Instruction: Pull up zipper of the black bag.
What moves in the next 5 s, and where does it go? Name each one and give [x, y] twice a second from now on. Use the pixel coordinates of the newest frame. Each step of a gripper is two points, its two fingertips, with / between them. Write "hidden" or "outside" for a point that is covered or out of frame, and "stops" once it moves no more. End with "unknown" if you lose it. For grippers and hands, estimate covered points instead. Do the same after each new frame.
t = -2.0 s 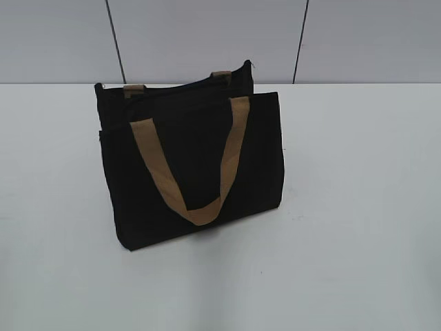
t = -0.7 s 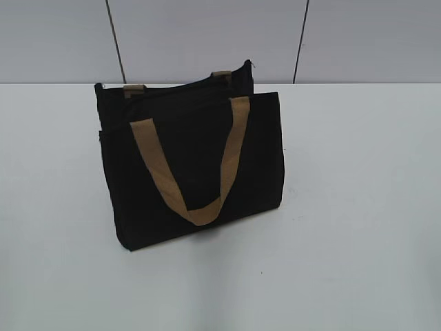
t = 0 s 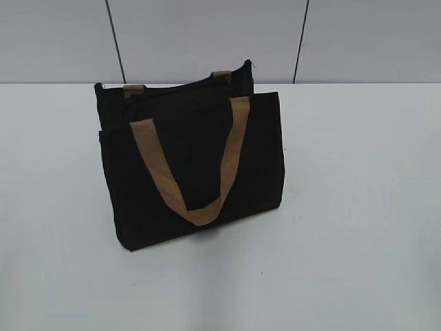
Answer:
robot's left gripper: outside outside outside outside [63, 158]/[76, 174] [102, 169]/[112, 183] [124, 182]/[131, 201] [126, 184]/[128, 188] [79, 134]/[81, 139] [54, 83]/[57, 88] [66, 71]/[69, 75]

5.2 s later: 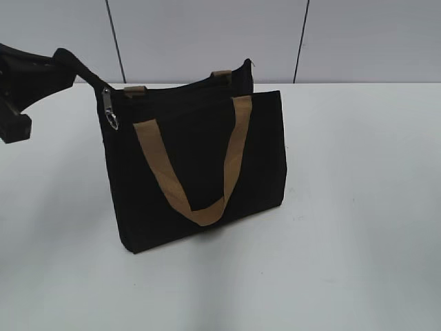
robot's left gripper: [67, 72]/[69, 74] [68, 70]/[69, 71] [68, 37]/[70, 38] [66, 37]/[68, 38] [66, 37]/[68, 38] [66, 37]/[68, 38] [66, 38]/[67, 38] [64, 38]/[65, 39] [64, 38]/[65, 39] [63, 38]/[65, 39] [63, 45]/[64, 46]
robot's right gripper: outside outside outside [193, 6]/outside [131, 29]/[141, 13] [136, 79]/[142, 62] [118, 88]/[124, 72] [120, 102]/[126, 87] [116, 97]/[120, 87] [116, 87]/[118, 84] [117, 89]/[117, 89]

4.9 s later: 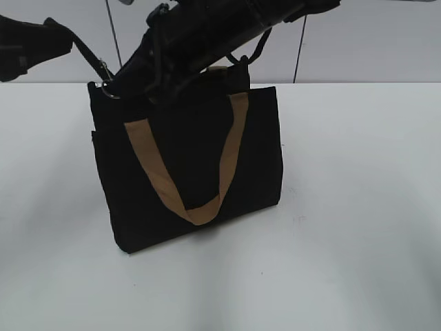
robot's left gripper: [62, 39]/[63, 40] [63, 92]/[64, 94] [47, 134]/[48, 136] [33, 154]/[34, 155] [32, 152]/[33, 154] [32, 151]/[33, 153] [34, 151]/[35, 153] [33, 139]/[42, 151] [32, 133]/[55, 163] outside/[12, 200] outside
robot's right gripper: [117, 87]/[117, 87] [117, 91]/[117, 91] [126, 97]/[126, 97] [128, 95]/[128, 95] [163, 81]/[163, 81] [220, 73]/[220, 73] [259, 66]/[259, 66] [263, 67]/[268, 57] [274, 42]/[279, 27] [358, 88]/[366, 72] [397, 81]/[422, 72]

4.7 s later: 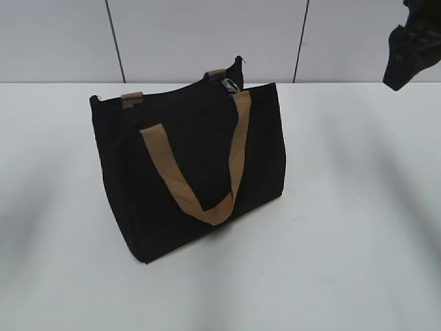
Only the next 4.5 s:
robot's right gripper: [395, 87]/[413, 73] [409, 50]/[436, 42] outside outside outside stops

